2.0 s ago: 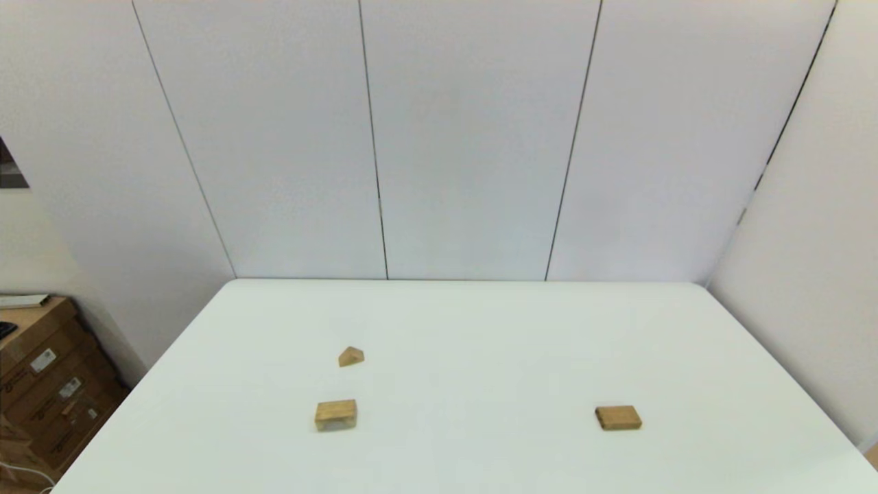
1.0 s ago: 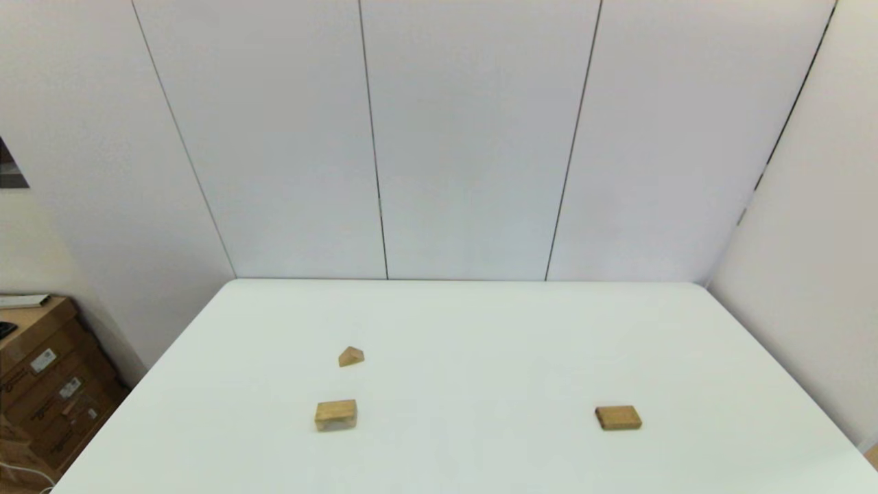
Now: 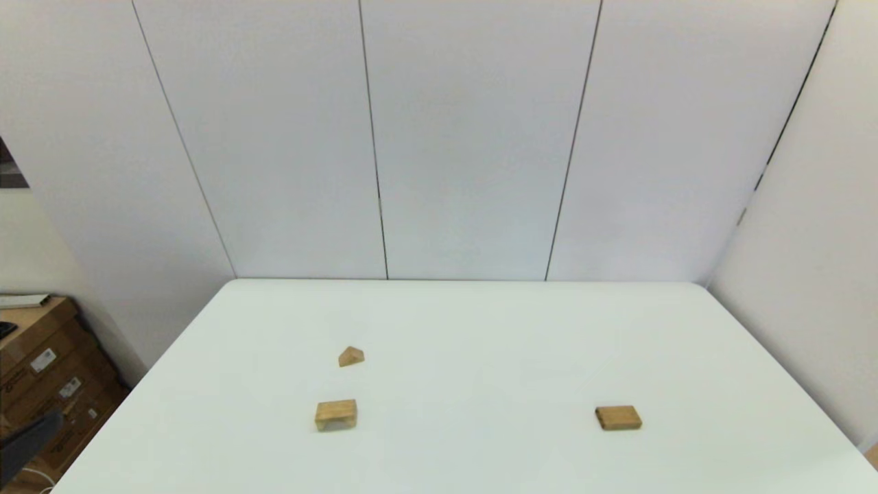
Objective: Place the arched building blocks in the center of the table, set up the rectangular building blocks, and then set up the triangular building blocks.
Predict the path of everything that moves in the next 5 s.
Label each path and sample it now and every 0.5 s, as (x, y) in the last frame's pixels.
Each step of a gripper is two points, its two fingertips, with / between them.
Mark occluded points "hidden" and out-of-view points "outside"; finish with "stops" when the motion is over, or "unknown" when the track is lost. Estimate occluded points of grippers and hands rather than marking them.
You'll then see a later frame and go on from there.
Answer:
robot's left gripper: outside/(67, 403) (51, 349)/(137, 359) (100, 344)/(155, 385) (210, 328)/(207, 388) (301, 351)/(292, 404) (328, 377)/(307, 431) (346, 374)/(330, 428) (342, 380)/(332, 434) (340, 383)/(332, 436) (346, 377)/(340, 429) (339, 376)/(333, 429)

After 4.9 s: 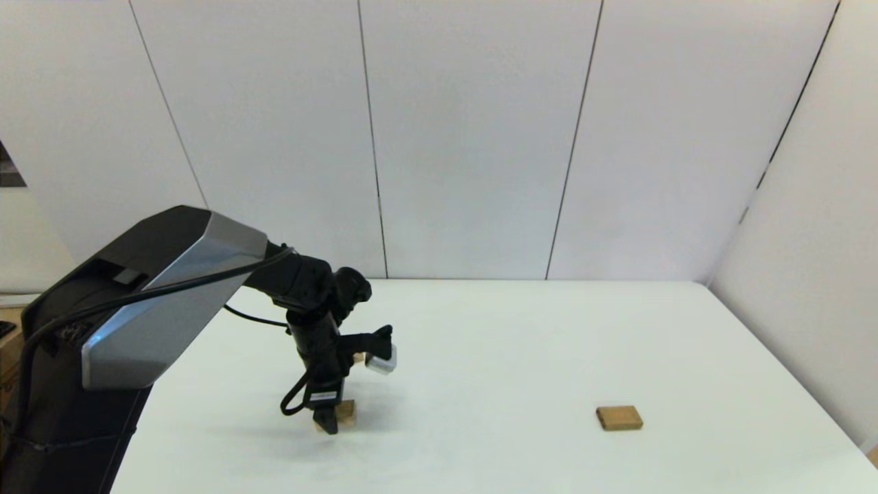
arched wooden block: (336, 414) (335, 414) (337, 406) (361, 387) (397, 391) (435, 400) (457, 409) (458, 410) stops
robot's left gripper: (339, 376)/(333, 429) (339, 379)/(333, 426) (337, 396)/(336, 409) (358, 378)/(357, 391) (431, 374)/(432, 388) (461, 383)/(463, 397) (452, 402)/(452, 416) (457, 398)/(457, 413) (457, 401)/(457, 415) stops

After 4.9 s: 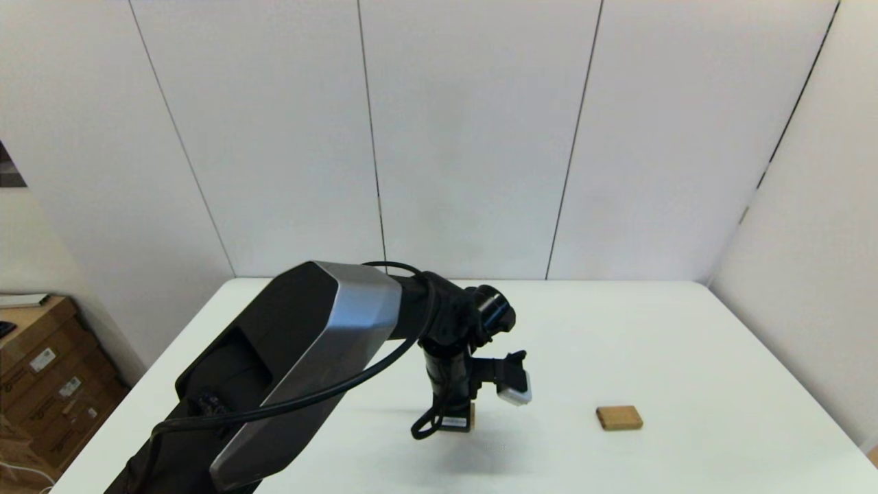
robot's left gripper: (454, 405)/(454, 419) (454, 406)/(453, 420) (453, 407)/(453, 422) (454, 399)/(453, 429) (445, 362)/(447, 410) (342, 284)/(357, 334) (218, 209)/(250, 267) outside outside outside outside

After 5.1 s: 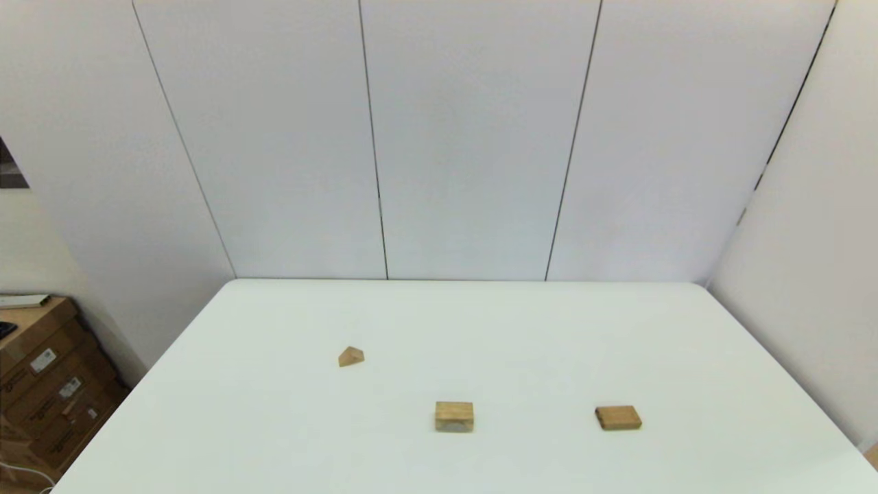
robot's right gripper: outside outside outside outside outside outside outside outside (733, 444)/(791, 403) outside/(689, 410) (672, 480)/(635, 401)

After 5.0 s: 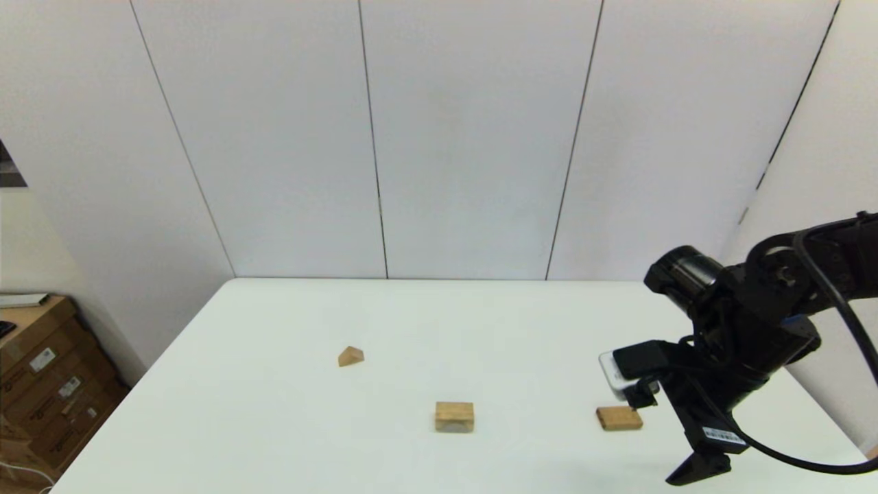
rectangular wooden block: (619, 417) (619, 417) (619, 417) (619, 417) (619, 417) (619, 417) (616, 412) (610, 400) (604, 387) (543, 388) (481, 388)
robot's right gripper: (672, 480)/(635, 401) (647, 461)/(613, 395) (624, 446)/(602, 390) (623, 440)/(604, 387) (627, 440)/(607, 388) (626, 437)/(605, 385) (625, 430)/(609, 391) (619, 415)/(614, 404) (604, 392)/(600, 380) (537, 380)/(537, 366) (482, 398)/(482, 383)

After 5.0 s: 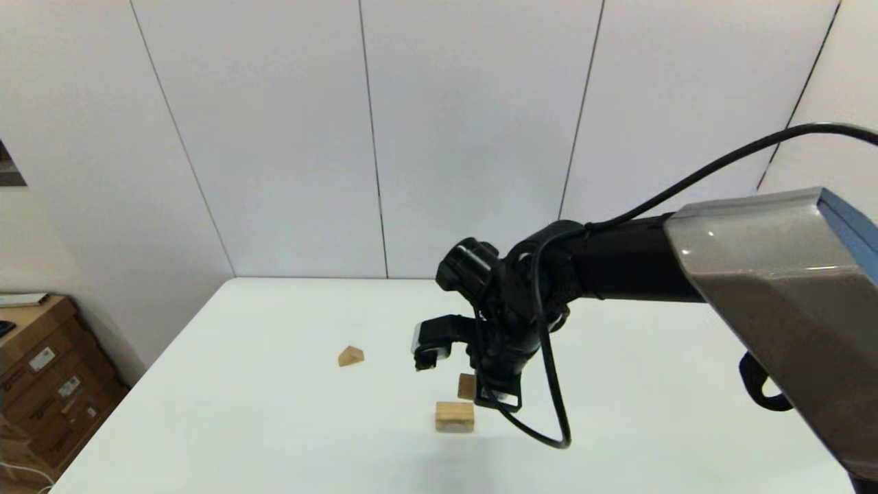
rectangular wooden block: (481, 388) (470, 400) (458, 405) stops
robot's right gripper: (482, 398)/(482, 383) (472, 409)/(471, 394) (461, 411)/(459, 397) stops

